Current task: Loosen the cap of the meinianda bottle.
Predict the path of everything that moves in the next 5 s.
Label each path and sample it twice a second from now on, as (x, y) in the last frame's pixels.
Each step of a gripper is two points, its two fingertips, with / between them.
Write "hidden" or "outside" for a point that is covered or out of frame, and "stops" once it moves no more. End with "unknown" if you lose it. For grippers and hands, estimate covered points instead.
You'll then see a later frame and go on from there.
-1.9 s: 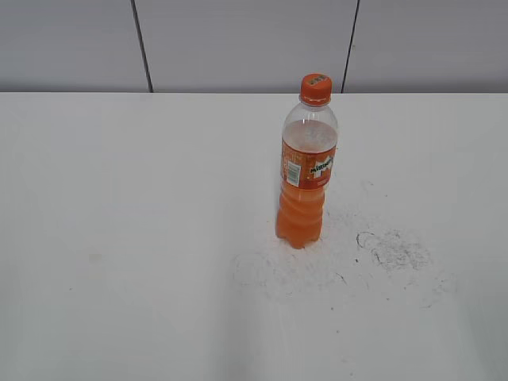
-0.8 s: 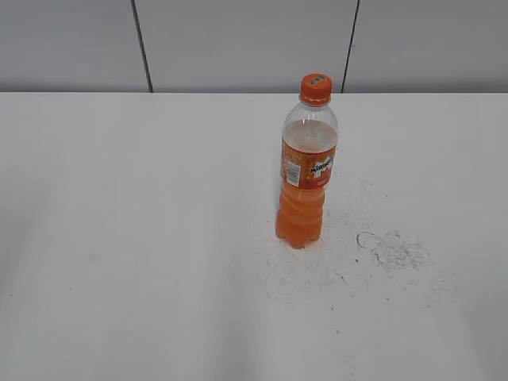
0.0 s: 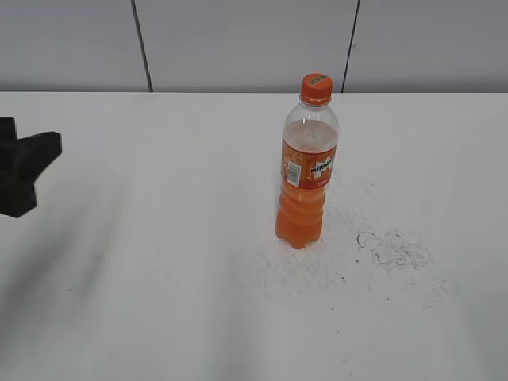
orange Mirinda soda bottle: (306, 171) (306, 171) (306, 171) (306, 171) (306, 171) (307, 171) (307, 171) (309, 172) (309, 172) (310, 174) (311, 182)
robot's left gripper: (21, 124)/(60, 137) (134, 184)/(161, 200) (217, 181)/(234, 200) (236, 170)/(244, 186) (247, 182)/(259, 205) (273, 195)/(287, 224) (302, 200)/(313, 232) (321, 197)/(331, 231) (327, 202)/(336, 233) (328, 204)/(336, 233) (332, 212)/(337, 242)

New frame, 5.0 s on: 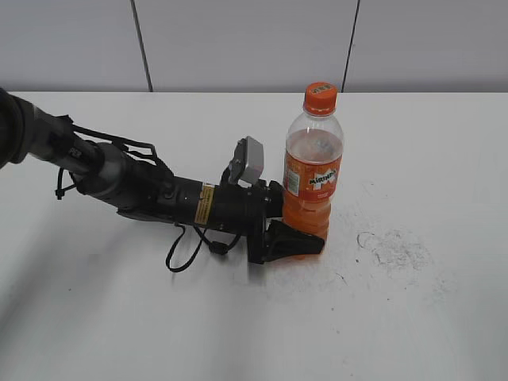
orange Mirinda soda bottle: (311, 182) (324, 190) (333, 196) stops
orange bottle cap: (321, 96) (335, 104) (346, 110) stops
robot's left gripper: (332, 212)/(337, 242) (353, 228)/(358, 261) (353, 228)/(358, 261) (353, 224)/(359, 256) (353, 227)/(358, 259) stops
robot's right gripper: outside outside (501, 105)/outside (390, 59)/(422, 63) (346, 90)/(377, 93) (331, 101)/(366, 106) (337, 106)/(358, 107) (340, 112)/(347, 99) (323, 103)/(358, 106) (341, 109)/(352, 99) (320, 104)/(362, 102)

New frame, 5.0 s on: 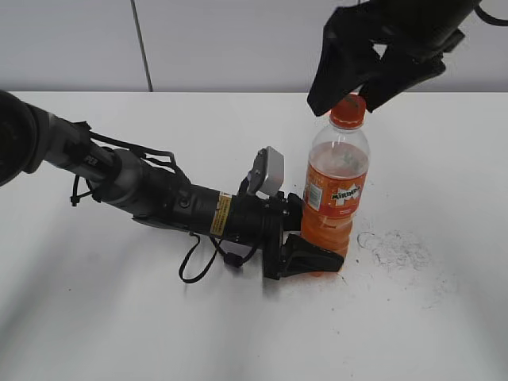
robot's right gripper: (320, 104)/(362, 102) (344, 107)/(361, 102) (327, 111)/(358, 97) (341, 105)/(361, 104) (344, 115)/(356, 94) (340, 103)/(362, 105) (347, 112)/(351, 95) (331, 101)/(369, 106) (341, 108)/(351, 98) (343, 115)/(351, 92) (329, 104)/(367, 103)

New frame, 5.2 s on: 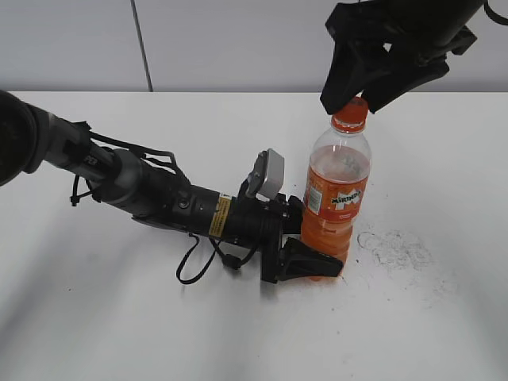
orange bottle cap: (349, 113) (349, 112) (351, 113) (352, 111) (352, 111) (357, 107) (363, 102) (386, 148) (412, 203) (437, 256) (430, 261)
robot's right gripper: (332, 103)/(365, 104) (340, 109)/(350, 97) (333, 112)/(361, 95) (337, 102)/(360, 104) (339, 108)/(352, 98) (350, 103)/(359, 90) (354, 101)/(359, 85) (426, 73)/(442, 63) (448, 209)/(468, 204) (426, 252)/(446, 249) (422, 256)/(442, 254)

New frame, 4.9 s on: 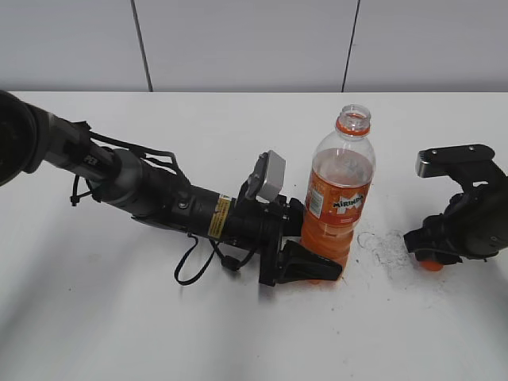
robot's left gripper: (354, 237)/(356, 271) (354, 238)/(356, 272) (343, 245)/(342, 288) (311, 232)/(307, 269) (264, 195)/(267, 224) (186, 153)/(206, 171) (33, 171)/(73, 172) outside outside stops
robot's right gripper: (423, 255)/(442, 252) (410, 259)/(449, 256) (409, 259)/(450, 258) (410, 244)/(452, 242) (417, 222)/(460, 221) (434, 206)/(480, 203) (455, 222)/(503, 217) outside outside outside outside

